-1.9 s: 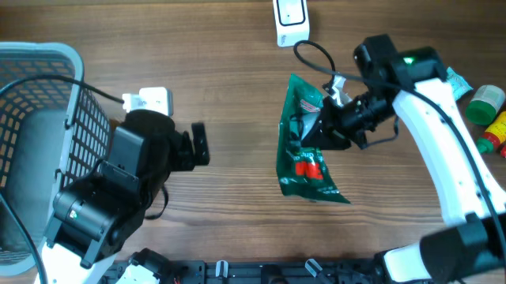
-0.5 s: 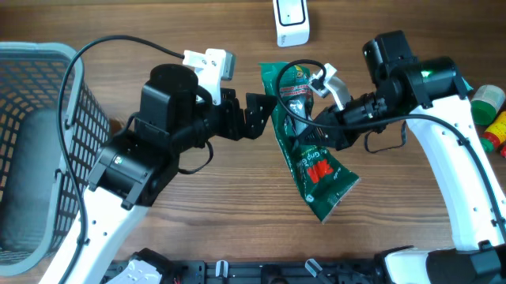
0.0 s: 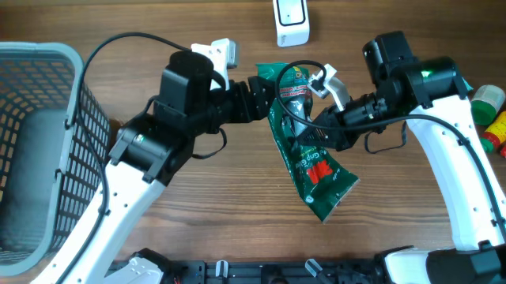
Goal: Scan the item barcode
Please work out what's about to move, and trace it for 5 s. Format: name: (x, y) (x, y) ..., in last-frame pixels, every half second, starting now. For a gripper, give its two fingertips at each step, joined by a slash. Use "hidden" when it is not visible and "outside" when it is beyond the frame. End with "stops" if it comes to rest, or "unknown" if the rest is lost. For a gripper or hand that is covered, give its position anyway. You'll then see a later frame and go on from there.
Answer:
green 3M glove package: (306, 140) (306, 140) (258, 135) (239, 127) (238, 118) (235, 110) (236, 111) (248, 138) (251, 159) (251, 168) (260, 148)
robot's left gripper: (249, 90)/(276, 87) (266, 84)/(266, 84) (237, 86)/(237, 86) (189, 81)/(190, 81) (179, 75)/(179, 75) (190, 71)/(190, 71) (189, 89)/(192, 69) (153, 118)/(170, 77) (136, 145)/(158, 104) stops
robot's right gripper: (301, 139)/(302, 138) (302, 139)/(303, 138) (293, 137)/(316, 119) (251, 135)/(273, 120) (243, 135)/(268, 106) (240, 132)/(259, 110) (249, 125)/(249, 125) (268, 166)/(268, 165) (287, 215)/(287, 214) (285, 211)/(285, 210) (274, 196)/(274, 195)

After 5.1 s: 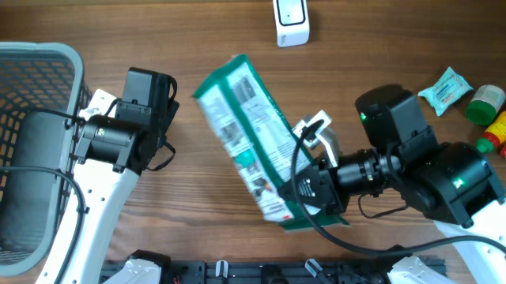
green 3M glove package: (264, 146) (314, 91) (323, 58) (322, 29) (327, 33) (373, 51) (420, 69) (438, 76) stops
small teal wipes packet: (445, 90) (445, 90) (445, 90) (445, 90) (445, 90) (456, 95) (466, 99) (470, 101) stops
jar with green lid: (485, 105) (485, 105) (485, 105) (485, 105) (485, 105) (489, 107) (493, 108) hidden (495, 109) stops
red and yellow bottle with green nozzle: (496, 133) (496, 133) (496, 133) (496, 133) (496, 133) (498, 138) (501, 143) hidden (502, 145) stops
robot's right gripper: (281, 190)/(281, 190) (326, 129)/(327, 129) (319, 63)/(319, 63) (332, 51)/(333, 51) (344, 58)/(344, 57) (444, 84)/(444, 84) (424, 70)/(457, 89) (413, 84)/(457, 97) (411, 170)/(461, 182) (414, 160)/(440, 175) (424, 137)/(412, 155)

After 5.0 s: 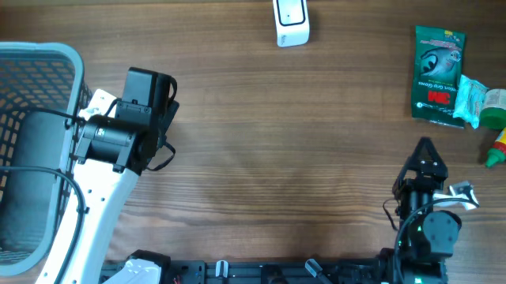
robot's left gripper: (135, 147)/(157, 106) (135, 147)/(157, 106) (135, 147)/(157, 106) (136, 148)/(158, 107) (136, 127)/(161, 96) (141, 148)/(170, 140) (145, 153)/(178, 148) (139, 154)/(174, 147) stops
robot's right gripper: (424, 137)/(412, 155) (396, 138)/(420, 150) (385, 140)/(422, 147) stops

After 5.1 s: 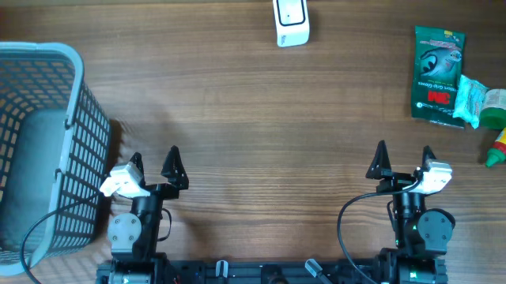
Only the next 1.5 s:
robot's right gripper: (382, 142)/(424, 146) (369, 144)/(410, 144) stops

